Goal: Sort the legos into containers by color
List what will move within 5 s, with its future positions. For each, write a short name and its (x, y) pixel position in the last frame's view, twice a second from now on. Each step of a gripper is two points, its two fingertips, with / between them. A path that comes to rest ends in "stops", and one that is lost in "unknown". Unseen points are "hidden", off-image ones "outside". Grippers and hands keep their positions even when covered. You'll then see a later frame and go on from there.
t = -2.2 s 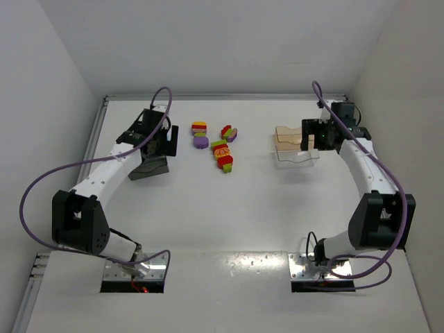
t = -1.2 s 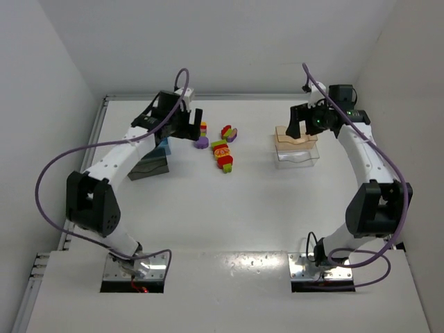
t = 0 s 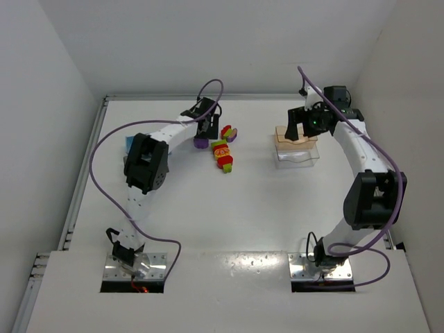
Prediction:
yellow curved brick: hidden hidden hidden hidden (227, 162) (231, 162) (236, 162) (243, 160) (255, 157) (262, 163) (255, 164)
red rectangular brick: hidden hidden hidden hidden (223, 165) (227, 165) (232, 164) (238, 161) (250, 158) (256, 166) (250, 166)
purple printed curved brick: hidden hidden hidden hidden (219, 167) hidden hidden hidden (246, 160) (252, 167) (245, 168)
purple rounded brick: (201, 142) (201, 141) (197, 152) (200, 166) (207, 176) hidden hidden hidden hidden (201, 183) (201, 182)
robot's left gripper: (191, 136)/(210, 137) (197, 134)/(208, 135) (193, 144)/(204, 146) (197, 162)/(208, 168) (208, 163)/(217, 172) (213, 163)/(222, 173) (217, 161)/(226, 171) (217, 159)/(226, 169) (210, 167)/(219, 176) (199, 173)/(212, 177) (224, 154)/(232, 158)
robot's right gripper: (286, 136)/(305, 131) (286, 136)/(305, 130) (285, 136)/(304, 130) (261, 147)/(274, 141) (243, 160)/(248, 159) (236, 160)/(239, 160) (233, 159)/(235, 160) (240, 156)/(241, 157) (255, 159)/(256, 160) (260, 166)/(262, 166) (258, 162)/(259, 160)

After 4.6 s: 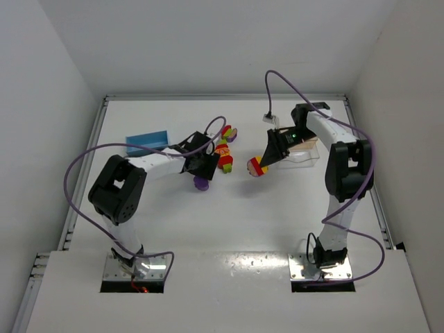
yellow curved brick: (262, 164) (254, 164) (248, 164) (248, 162) (249, 158) (263, 146) (285, 130) (296, 131) (294, 138) stops
red rectangular brick: (257, 166) (249, 166) (243, 166) (243, 164) (242, 163) (238, 169) (232, 164) (229, 156) (230, 155) (236, 156) (242, 158)
purple printed curved brick: (252, 167) (244, 168) (239, 168) (239, 167) (238, 166) (234, 171) (228, 166) (225, 160) (227, 158) (233, 159) (237, 161)
robot's left gripper: (199, 172)/(212, 177) (226, 154)/(233, 158) (233, 154)/(237, 157) (236, 157)/(239, 160) (237, 160)/(238, 162) (233, 169)/(234, 171) (224, 157)/(228, 160) (221, 154)/(226, 157) (221, 152)/(226, 155) (231, 151)/(234, 154) (236, 155)/(238, 157)
robot's right gripper: (260, 166)/(262, 166) (257, 161)/(258, 160) (248, 166)/(248, 164) (247, 162)/(247, 161) (247, 161)/(248, 159) (263, 151)/(263, 150) (289, 127)/(294, 125) (295, 128)/(301, 127) (290, 133)/(302, 129) (256, 144)/(259, 140) (244, 153)/(244, 148)

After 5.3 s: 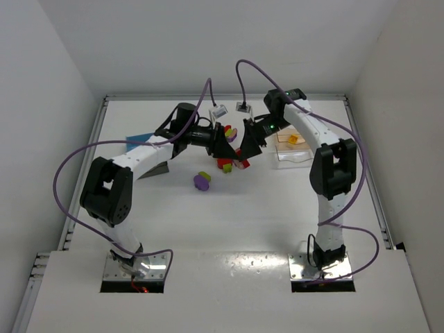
red rectangular brick: (243, 159) (245, 158) (284, 152) (299, 152) (304, 149) (302, 155) stops
purple printed curved brick: (238, 162) (239, 163) (233, 170) (231, 165) (226, 162) (203, 153) (162, 162) (142, 167) (141, 167) (141, 167) hidden
robot's left gripper: (237, 155)/(238, 157) (237, 155)/(238, 158) (231, 161)/(234, 164) (228, 157)/(232, 160) (224, 154)/(228, 157) (199, 141)/(204, 144) (154, 158)/(162, 159) (137, 160)/(145, 160) (138, 161)/(150, 159) (164, 147)/(177, 154) (201, 175)/(207, 184)
robot's right gripper: (239, 160)/(239, 155) (243, 158)/(243, 155) (282, 159)/(285, 157) (295, 149)/(300, 146) (299, 146)/(306, 143) (293, 143)/(304, 137) (287, 128)/(298, 123) (282, 130)/(293, 124) (280, 131)/(290, 125) (277, 133)/(288, 127) (276, 143)/(286, 136)

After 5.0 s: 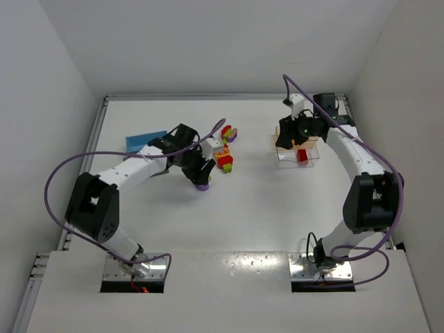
lime green brick: (205, 176) (205, 176) hidden hidden hidden hidden hidden (221, 162) (222, 158) (242, 144) (238, 131)
purple rounded brick: (201, 182) (201, 182) (201, 182) (206, 178) (212, 172) (216, 169) (218, 170) (220, 171) (218, 169) (198, 166) hidden
robot's left gripper: (201, 175)/(208, 184) (194, 177)/(205, 184) (193, 179)/(210, 188) (195, 180)/(208, 186) (202, 165)/(213, 174) (211, 165)/(221, 177) (213, 166)/(223, 179) (215, 165)/(224, 178) (212, 163)/(222, 176) (186, 165)/(200, 173) (150, 166)/(167, 165)
robot's right gripper: (277, 144)/(286, 137) (278, 146)/(288, 139) (278, 148)/(288, 140) (277, 149)/(288, 142) (258, 153)/(264, 149) (236, 162)/(238, 158) (227, 163)/(230, 159) (223, 165)/(225, 162) (223, 161)/(224, 160) (243, 147)/(245, 146) (240, 132)/(243, 130)

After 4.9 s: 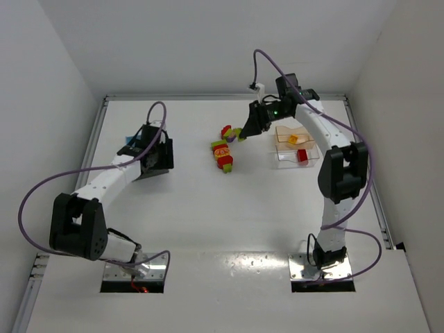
lime green brick: (239, 134) (229, 119) (217, 106) (175, 121) (157, 125) (154, 127) (153, 140) (153, 145) hidden hidden hidden
robot's left gripper: (154, 164)/(171, 164) (144, 162)/(160, 159) (143, 163)/(165, 157) (115, 116)/(140, 109) (96, 131)/(121, 121) (99, 133)/(122, 122) (104, 132)/(126, 121) (147, 127)/(169, 123) (207, 110)/(226, 114) (220, 129)/(238, 136) (223, 134)/(239, 143)
robot's right gripper: (241, 136)/(243, 134) (236, 124)/(239, 122) (218, 108)/(221, 105) (180, 121)/(183, 118) (157, 129)/(161, 126) (154, 132)/(158, 129) (152, 136)/(164, 128) (194, 89)/(208, 81) (275, 120)/(291, 117) (291, 119)/(308, 116) (290, 122)/(307, 119)

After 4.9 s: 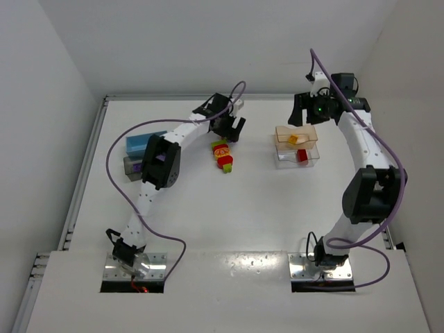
short red, green and purple stack: (229, 134) hidden (210, 137) (209, 141) (209, 142) (211, 140) (212, 137) (213, 137) (230, 137) (234, 145) (232, 151)
long green, red and orange stack: (223, 156) (221, 157) (215, 178) stops
robot's left gripper: (222, 132)/(238, 140) (225, 142)/(235, 149) (203, 136)/(215, 148) (200, 141)/(211, 152) (203, 143)/(214, 154) (203, 140)/(214, 151) (206, 136)/(218, 147) (208, 137)/(219, 148) (190, 130)/(209, 142) (214, 135)/(222, 142) (222, 142)/(225, 147)
robot's right gripper: (290, 121)/(307, 118) (284, 123)/(299, 121) (239, 137)/(246, 138) (223, 143)/(225, 142) (216, 144)/(220, 143) (219, 139)/(223, 141) (216, 141)/(218, 142) (215, 140)/(216, 141) (237, 141)/(238, 142) (239, 156)/(240, 154) (238, 157)/(238, 155)

